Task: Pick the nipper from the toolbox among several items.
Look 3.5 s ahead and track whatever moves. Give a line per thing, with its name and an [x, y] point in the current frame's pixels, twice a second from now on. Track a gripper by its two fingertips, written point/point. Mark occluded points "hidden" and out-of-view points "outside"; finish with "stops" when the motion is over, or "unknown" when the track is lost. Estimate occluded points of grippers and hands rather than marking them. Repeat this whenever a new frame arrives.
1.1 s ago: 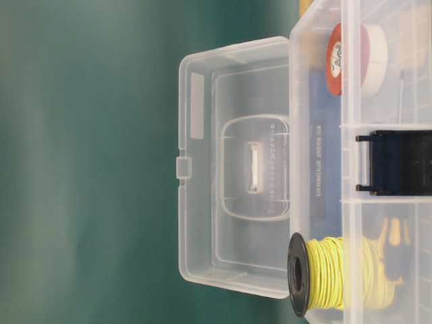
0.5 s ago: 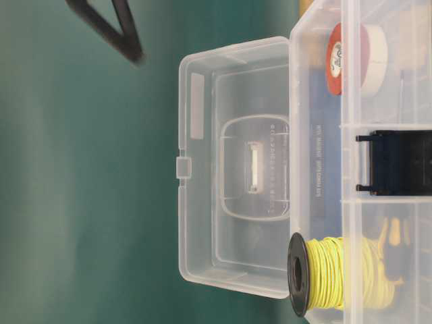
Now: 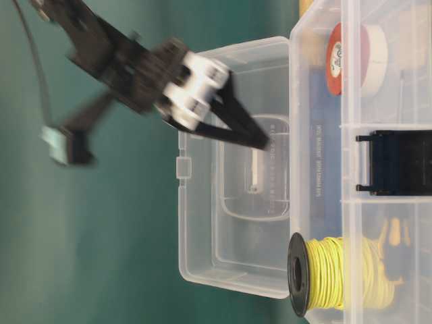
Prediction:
blue-handled nipper pliers: hidden hidden [341, 177] [274, 159] [322, 142] hidden hidden hidden
black robot gripper: [269, 144]/[265, 146] [346, 160]/[339, 160] [361, 169]/[354, 169] [270, 152]/[265, 151] [309, 132]/[301, 135] outside outside outside

